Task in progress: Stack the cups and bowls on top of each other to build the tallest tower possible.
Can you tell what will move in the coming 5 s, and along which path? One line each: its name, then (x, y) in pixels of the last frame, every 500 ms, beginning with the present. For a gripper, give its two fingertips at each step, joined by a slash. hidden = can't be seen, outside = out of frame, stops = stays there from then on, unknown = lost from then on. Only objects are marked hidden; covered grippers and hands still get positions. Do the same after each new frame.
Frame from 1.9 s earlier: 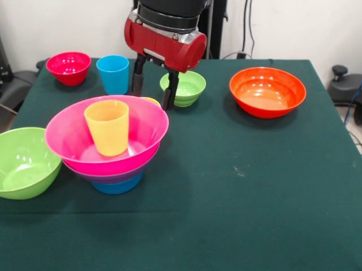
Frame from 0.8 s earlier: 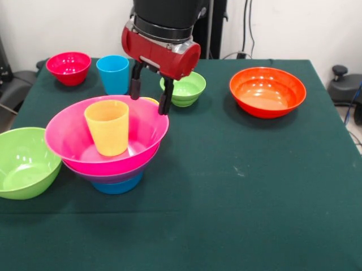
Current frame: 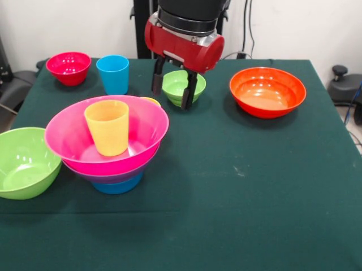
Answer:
gripper: (181, 109)/(160, 97) (182, 106)/(161, 94) (181, 105)/(161, 93) (185, 105)/(165, 94) (188, 106)/(168, 94) (192, 106)/(171, 95) (197, 106)/(176, 95) (201, 111)/(181, 101) (210, 113)/(191, 104) (212, 99)/(195, 89) (207, 88)/(191, 79)

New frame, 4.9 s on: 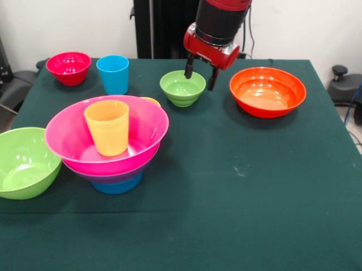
small green bowl: (183, 88) (183, 88) (183, 88) (180, 85) (178, 82) (178, 82) (173, 80) (168, 75) (164, 68) (158, 68) (162, 34)
gripper: (207, 90)/(192, 80) (204, 90)/(189, 81) (202, 93)/(188, 85) (197, 96)/(183, 87) (197, 93)/(184, 85) (197, 96)/(184, 88) (191, 93)/(187, 91) (183, 87)/(183, 87) (182, 81)/(182, 81) (177, 85)/(177, 85) (183, 52)/(183, 52)

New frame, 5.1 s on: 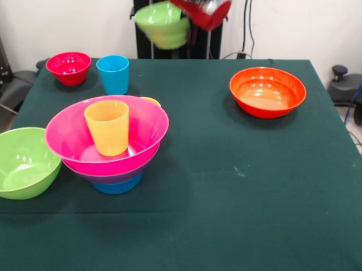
small green bowl: (163, 25) (163, 2) (106, 16) (77, 58) (80, 104) (80, 126) (76, 128) (75, 108) (81, 82) (86, 76) (92, 82)
gripper: (187, 43)/(187, 43) (193, 5)/(193, 5) (128, 33)/(128, 33) (100, 77)/(100, 77) (107, 134)/(107, 134) (107, 152)/(107, 152) (104, 151)/(104, 151) (103, 136)/(103, 136) (109, 102)/(109, 102) (114, 97)/(114, 97) (118, 102)/(118, 102)

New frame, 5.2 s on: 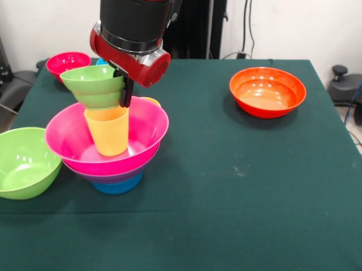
small green bowl: (96, 86) (100, 88) (101, 88) (101, 89) (101, 90) (97, 90) (86, 89) (82, 94) (90, 100) (98, 102) (105, 104)
gripper: (121, 106)/(121, 106) (124, 107)/(124, 107) (125, 107)/(125, 107) (125, 108)/(125, 108) (125, 108)/(125, 108) (122, 108)/(122, 108) (108, 108)/(108, 108) (103, 112)/(103, 112) (115, 118)/(115, 118) (122, 122)/(122, 122) (127, 124)/(127, 124)

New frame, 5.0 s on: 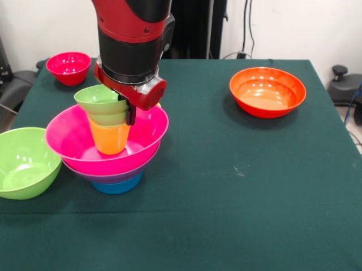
small green bowl: (105, 104) (105, 104) (105, 104) (105, 104) (105, 104) (106, 100) (106, 94) (100, 93) (94, 92) (96, 94) (99, 98)
gripper: (127, 124)/(127, 124) (128, 124)/(128, 124) (127, 124)/(127, 124) (127, 124)/(127, 124) (128, 123)/(128, 123) (130, 118)/(130, 118) (131, 111)/(131, 111) (122, 110)/(122, 110) (117, 110)/(117, 110) (119, 111)/(119, 111) (127, 117)/(109, 105)

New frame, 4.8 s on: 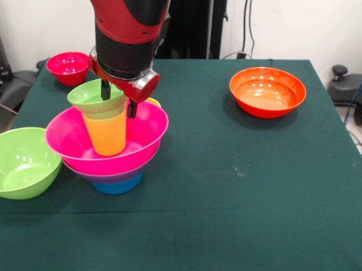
gripper: (127, 117)/(110, 105) (127, 117)/(109, 104) (126, 111)/(108, 98) (125, 101)/(107, 87) (126, 91)/(106, 77) (130, 75)/(110, 61) (143, 69)/(121, 55) (176, 74)/(153, 61) (232, 81)/(207, 71) (250, 85)/(224, 74) (250, 85)/(224, 74)

